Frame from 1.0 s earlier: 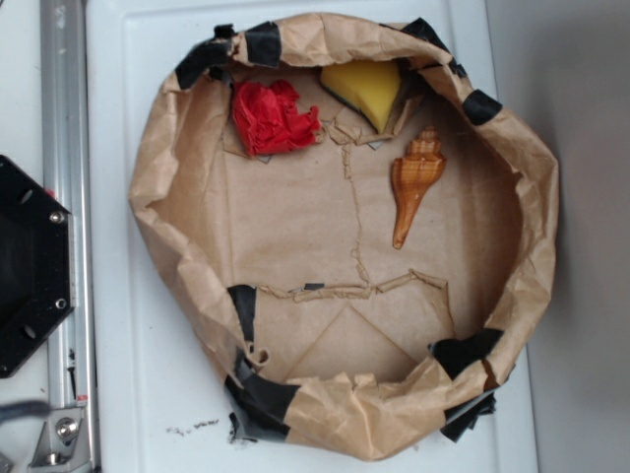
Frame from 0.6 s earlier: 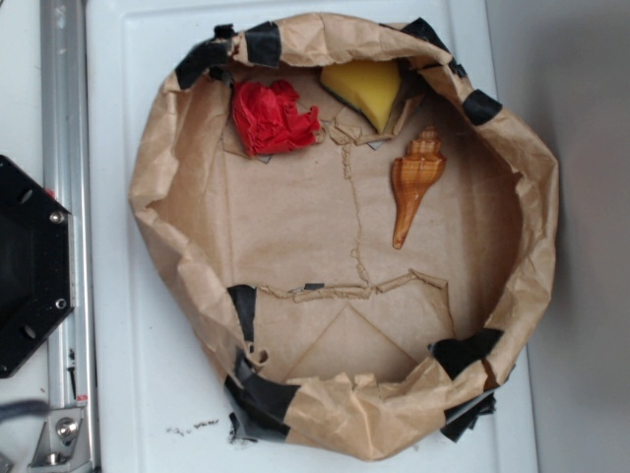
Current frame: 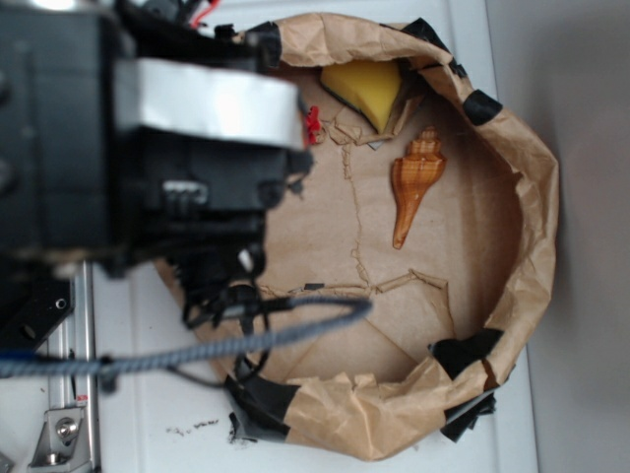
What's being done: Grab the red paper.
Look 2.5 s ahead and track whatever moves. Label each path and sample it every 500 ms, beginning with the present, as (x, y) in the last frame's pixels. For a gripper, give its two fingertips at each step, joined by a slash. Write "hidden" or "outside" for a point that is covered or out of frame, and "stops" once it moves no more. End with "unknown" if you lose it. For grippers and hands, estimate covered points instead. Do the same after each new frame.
robot's right gripper: (207, 115)/(218, 246) (215, 100)/(240, 225) (328, 118)/(316, 224) (298, 122)/(264, 208) (278, 70)/(246, 147) (281, 68)/(259, 132)

